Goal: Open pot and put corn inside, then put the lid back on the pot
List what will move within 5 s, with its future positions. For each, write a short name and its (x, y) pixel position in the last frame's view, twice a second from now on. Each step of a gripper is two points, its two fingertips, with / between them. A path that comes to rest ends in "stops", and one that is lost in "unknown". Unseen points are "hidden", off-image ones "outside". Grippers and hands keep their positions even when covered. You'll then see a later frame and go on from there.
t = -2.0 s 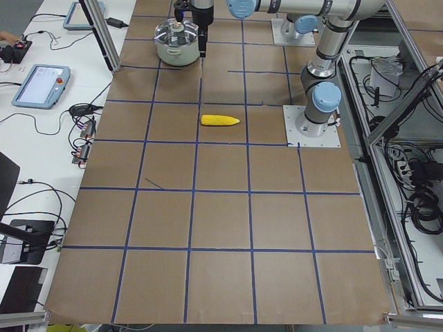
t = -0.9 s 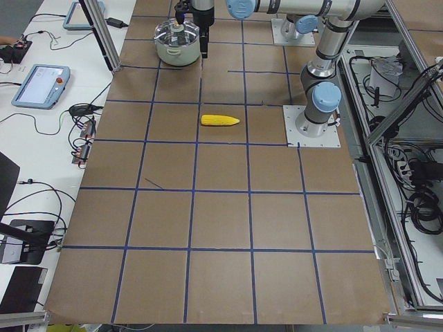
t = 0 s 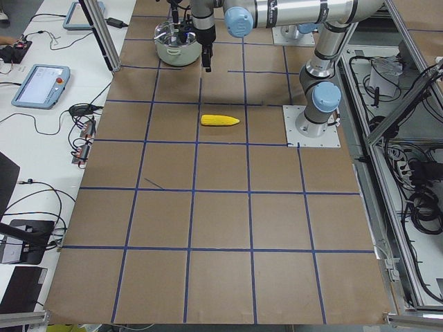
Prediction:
yellow corn cob: (219, 120) (219, 120) (219, 120) (219, 120) (219, 120) (208, 96) (196, 70) (185, 46) (178, 29) (176, 28) (176, 33)
glass pot lid: (176, 32) (176, 32) (179, 23) (183, 10) (191, 0) hidden hidden hidden hidden hidden hidden
robot's left gripper: (209, 69)/(210, 55) (211, 94)/(212, 78) (213, 115)/(214, 99) (215, 127)/(216, 112) (216, 128)/(216, 116) (210, 119)/(211, 113) (194, 85)/(195, 79) (181, 50)/(182, 46) (174, 30)/(174, 27) (173, 32)/(173, 28) (170, 37)/(171, 28)
robot's right gripper: (177, 29)/(177, 20) (179, 29)/(178, 21) (179, 27)/(178, 22) (182, 12)/(181, 7) outside outside outside outside outside outside outside

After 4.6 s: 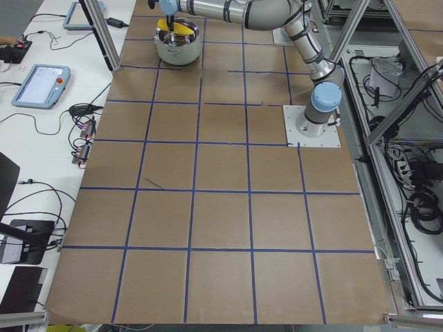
yellow corn cob: (175, 28) (176, 34) (177, 40) stops
glass pot lid: hidden hidden hidden (190, 6) (186, 14) (182, 22) (180, 28) (178, 31) stops
robot's left gripper: (172, 32)/(172, 29) (170, 37)/(170, 26) (164, 38)/(166, 25) (177, 49)/(180, 36) (209, 56)/(210, 42) (212, 59)/(213, 45) (212, 61)/(213, 47) (210, 61)/(211, 48) stops
robot's right gripper: outside outside outside (191, 3)/outside (185, 14)/(184, 9) (184, 19)/(182, 14) (183, 22)/(182, 17) (181, 24)/(179, 19) stops

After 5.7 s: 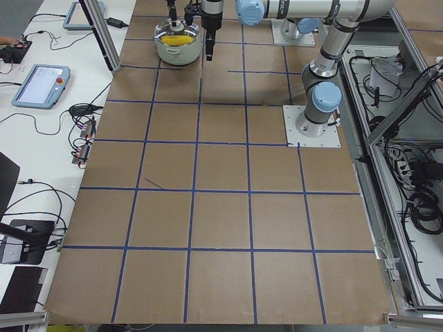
robot's right gripper: (176, 27)/(174, 19) (177, 25)/(175, 16) (186, 11)/(184, 2) (194, 6)/outside (204, 5)/outside (205, 3)/outside (205, 2)/outside (204, 2)/outside (204, 1)/outside (205, 0)/outside (211, 0)/outside

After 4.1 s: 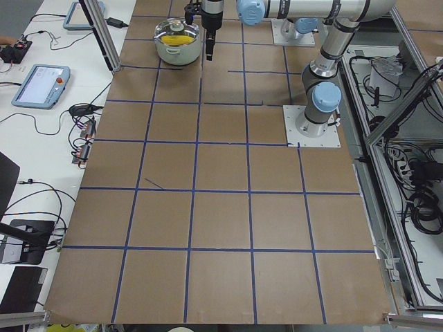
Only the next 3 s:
robot's right gripper: (204, 1)/outside (205, 0)/outside (211, 0)/outside (214, 0)/outside stops

